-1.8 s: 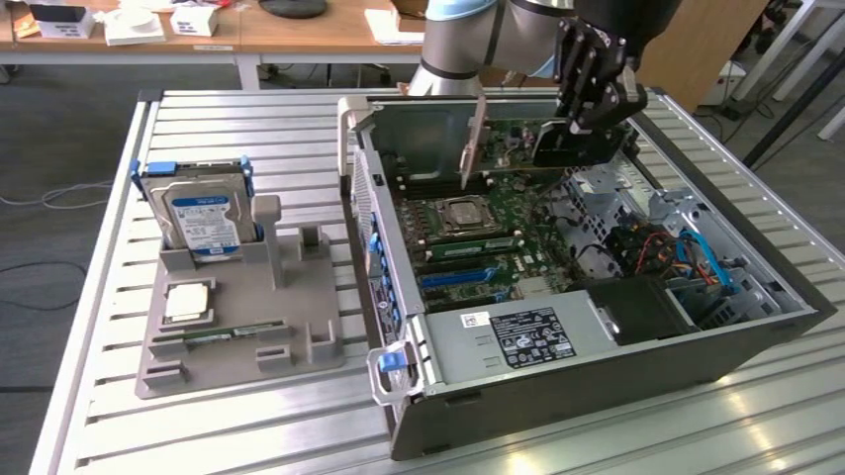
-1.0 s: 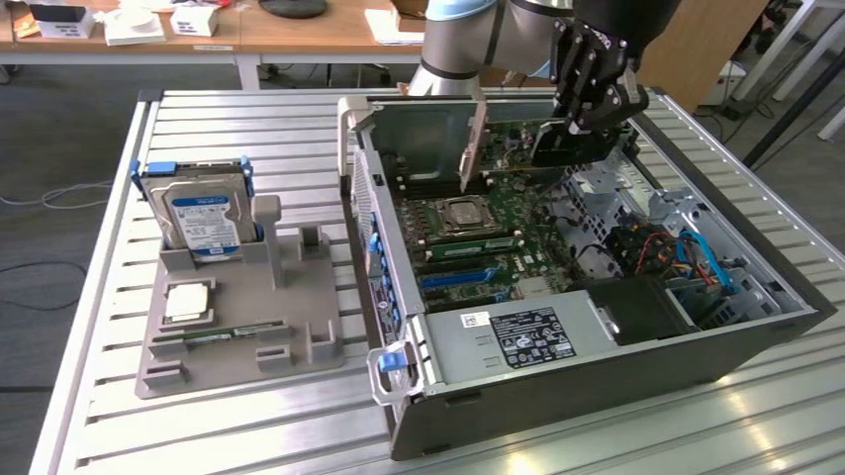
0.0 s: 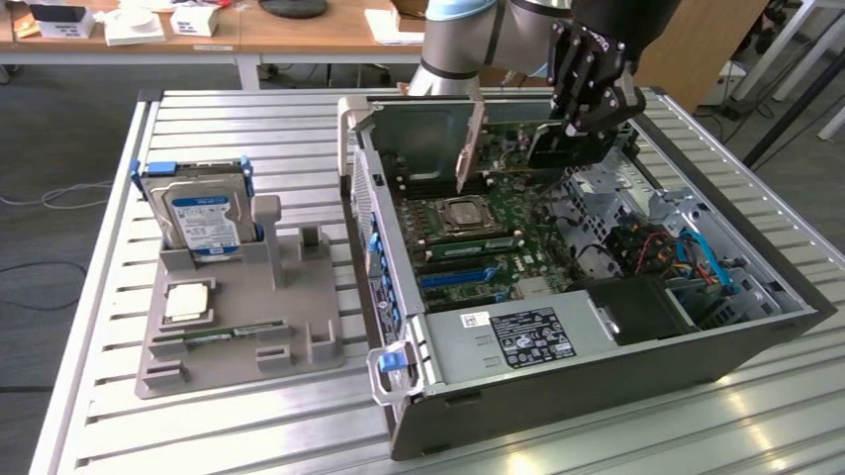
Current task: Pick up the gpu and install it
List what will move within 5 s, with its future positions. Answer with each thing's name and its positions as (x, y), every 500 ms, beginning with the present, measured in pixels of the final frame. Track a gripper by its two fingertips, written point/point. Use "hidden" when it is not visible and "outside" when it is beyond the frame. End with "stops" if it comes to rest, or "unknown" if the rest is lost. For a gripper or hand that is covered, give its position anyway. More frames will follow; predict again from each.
graphics card with black heatsink: (543, 146) (541, 150) (538, 153) (534, 156) (531, 156) (531, 160) (530, 163) (528, 164) stops
gripper: (552, 136)/(559, 148) (551, 138)/(558, 149) (548, 144)/(554, 156) (541, 146)/(547, 158) (539, 147)/(545, 159) (539, 152)/(545, 164) (540, 154)/(546, 165) (539, 154)/(545, 166) stops

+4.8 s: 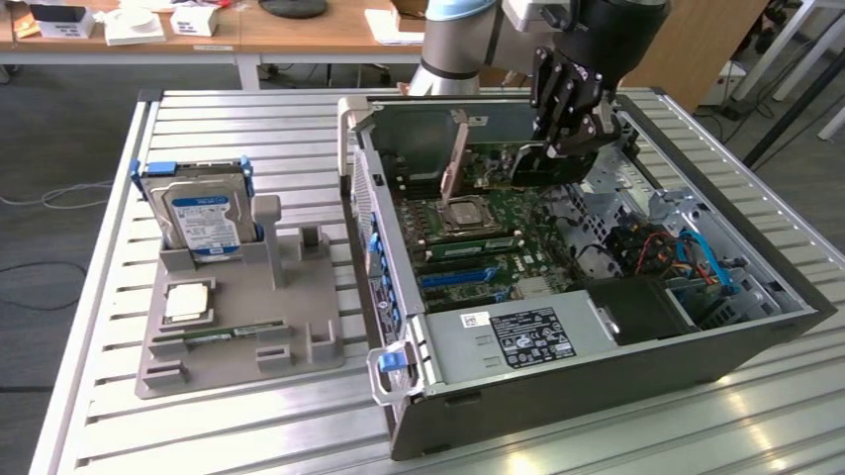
graphics card with black heatsink: (524, 165) (522, 166) (520, 166) (520, 166) (520, 167) (518, 171) (515, 175) (512, 181) (509, 186) stops
gripper: (534, 156)/(540, 168) (531, 156)/(536, 168) (530, 156)/(536, 168) (530, 156)/(536, 168) (530, 156)/(536, 168) (528, 161)/(533, 173) (525, 166)/(531, 178) (522, 173)/(527, 184) (519, 179)/(524, 191) stops

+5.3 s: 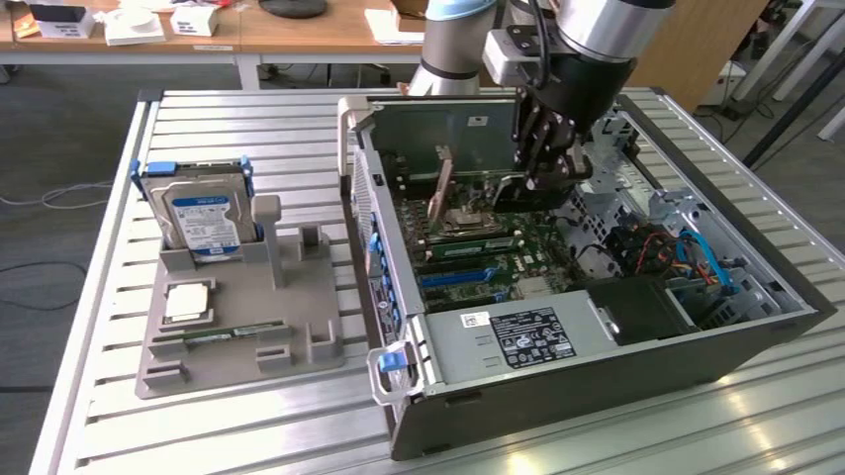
graphics card with black heatsink: (506, 194) (503, 199) (501, 204) (499, 208) (497, 211) (496, 213) (495, 216) (494, 218) (491, 220) stops
gripper: (516, 185)/(521, 196) (514, 191)/(519, 202) (512, 196)/(517, 208) (511, 200)/(515, 211) (509, 203)/(514, 215) (508, 208)/(512, 219) (506, 212)/(511, 223) (506, 212)/(510, 224) (502, 213)/(507, 224) stops

